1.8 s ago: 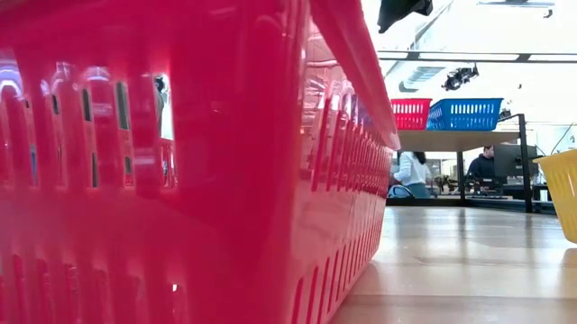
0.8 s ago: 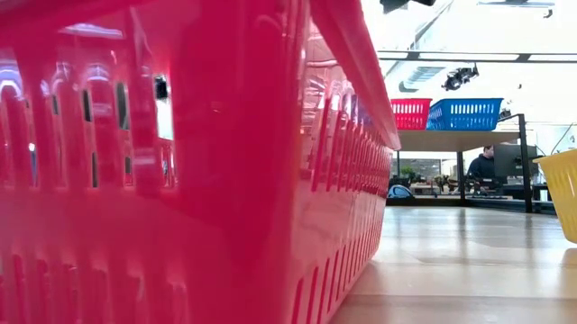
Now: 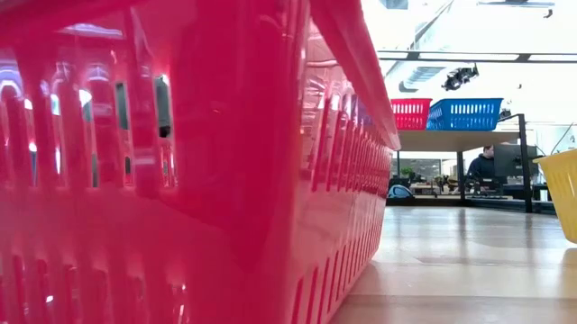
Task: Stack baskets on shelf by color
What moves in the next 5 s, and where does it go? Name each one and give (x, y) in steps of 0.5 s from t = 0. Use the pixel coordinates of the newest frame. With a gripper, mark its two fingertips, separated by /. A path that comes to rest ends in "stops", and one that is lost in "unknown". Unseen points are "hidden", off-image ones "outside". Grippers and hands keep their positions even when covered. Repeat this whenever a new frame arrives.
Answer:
robot's left gripper: (201, 69)/(201, 69) (198, 56)/(198, 56) (204, 75)/(204, 75) (213, 87)/(213, 87) (222, 83)/(222, 83) (235, 69)/(235, 69) (243, 61)/(243, 61) (240, 64)/(247, 57) (238, 71)/(252, 55) (239, 48)/(249, 33) (238, 41)/(246, 26)
robot's right gripper: outside outside outside (250, 34)/(248, 35) (248, 51)/(248, 52) (267, 71)/(268, 72) (270, 78)/(271, 79) (275, 82)/(275, 82) (297, 82)/(297, 82) (320, 38)/(320, 38) outside

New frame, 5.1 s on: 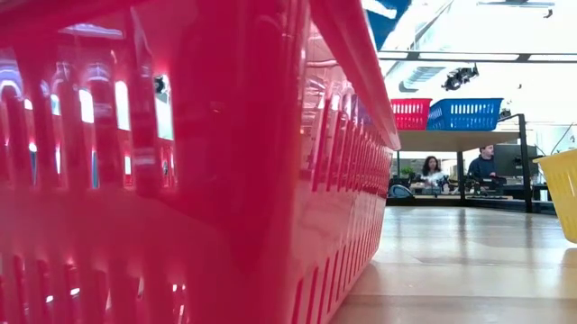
blue plastic basket: (368, 13) (413, 32) (450, 54) (452, 76) (454, 87) (457, 90) (463, 99) (465, 107) stops
robot's left gripper: (238, 42)/(246, 27) (239, 46)/(248, 32) (240, 47)/(249, 35) (240, 48)/(249, 36) (240, 48)/(249, 36) (240, 48)/(249, 36) (240, 48)/(249, 36) (240, 48)/(249, 36) (233, 55)/(241, 45) (231, 55)/(236, 44) (234, 44)/(236, 32)
robot's right gripper: outside (443, 11)/(443, 11) (472, 53)/(472, 53) (473, 78)/(473, 78) (474, 87)/(474, 87) (476, 88)/(476, 88) (478, 88)/(475, 88) (470, 70)/(468, 70) (481, 43)/(480, 49) (491, 10)/(494, 19) (536, 2)/(548, 9)

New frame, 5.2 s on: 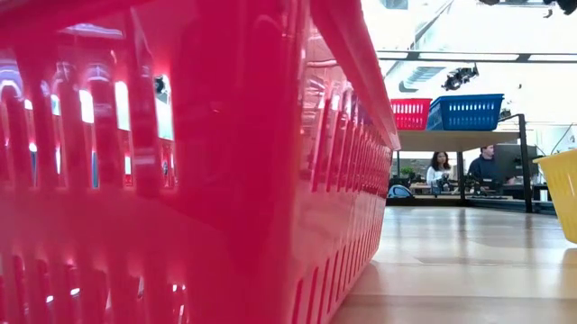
yellow plastic basket: (575, 197) (575, 197) (575, 197) (575, 195) (575, 179) (575, 197) (571, 197) (529, 166) (491, 120) hidden hidden
robot's left gripper: (235, 40)/(236, 28) (234, 28)/(233, 13) (231, 18)/(229, 1) (229, 10)/outside (229, 10)/outside (229, 10)/outside (229, 10)/outside (226, 1)/outside outside outside (238, 8)/(234, 4)
robot's right gripper: (566, 0)/outside outside outside outside outside outside outside outside (450, 47)/(450, 47) (343, 62)/(343, 62) (313, 61)/(313, 61)

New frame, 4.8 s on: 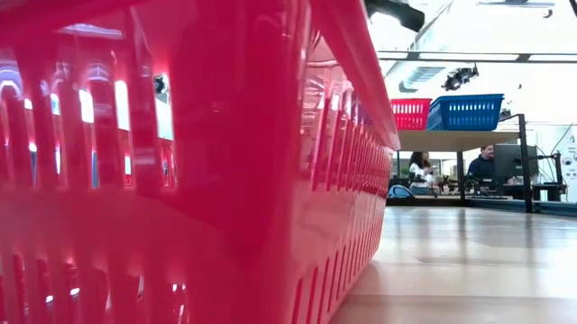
robot's left gripper: outside (242, 27)/(237, 27) (247, 48)/(242, 57) (245, 58)/(242, 61) (243, 57)/(243, 57) (242, 53)/(242, 53) (256, 41)/(256, 41) (286, 24)/(286, 24) (296, 16)/(296, 16) (307, 32)/(307, 32) (319, 55)/(319, 55)
robot's right gripper: (320, 62)/(320, 62) (311, 61)/(311, 61) (295, 54)/(295, 54) (293, 50)/(293, 50) (287, 47)/(289, 48) (299, 33)/(314, 41) outside/(330, 3) outside (354, 2)/(363, 5) (358, 20)/(366, 22) (363, 27)/(371, 28)

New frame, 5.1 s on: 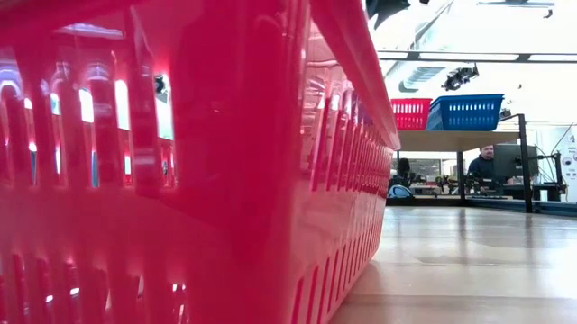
robot's left gripper: (320, 57)/(320, 57) (323, 63)/(323, 63) (323, 70)/(323, 70) (321, 71)/(322, 71) (325, 65)/(327, 65) (312, 49)/(315, 48) (268, 18)/(270, 14) (227, 34)/(226, 29) (207, 25)/(204, 19) (202, 22)/(198, 16) (202, 22)/(198, 16)
robot's right gripper: (363, 27)/(371, 28) (364, 27)/(373, 28) (364, 27)/(373, 29) (364, 27)/(373, 29) (365, 28)/(374, 29) (358, 28)/(366, 32) (359, 18)/(367, 26) (348, 13)/(361, 23) (344, 27)/(366, 38) (344, 36)/(380, 50) (373, 82)/(430, 99)

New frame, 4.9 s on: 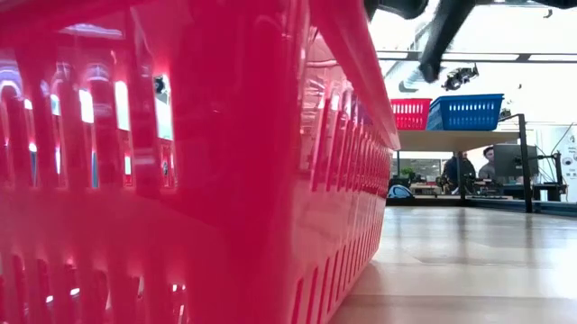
red plastic basket: (176, 167) (176, 167) (243, 171) (293, 108) (343, 45) (368, 37) (387, 48) (390, 67) (391, 84) (393, 88) (392, 89)
robot's right gripper: (368, 61)/(421, 78) (321, 177)/(386, 201) (353, 193)/(355, 193) (366, 86)/(366, 86) (373, 48)/(373, 48) (382, 45)/(382, 45) (404, 52)/(404, 52) (405, 75)/(405, 75) (406, 91)/(406, 91) stops

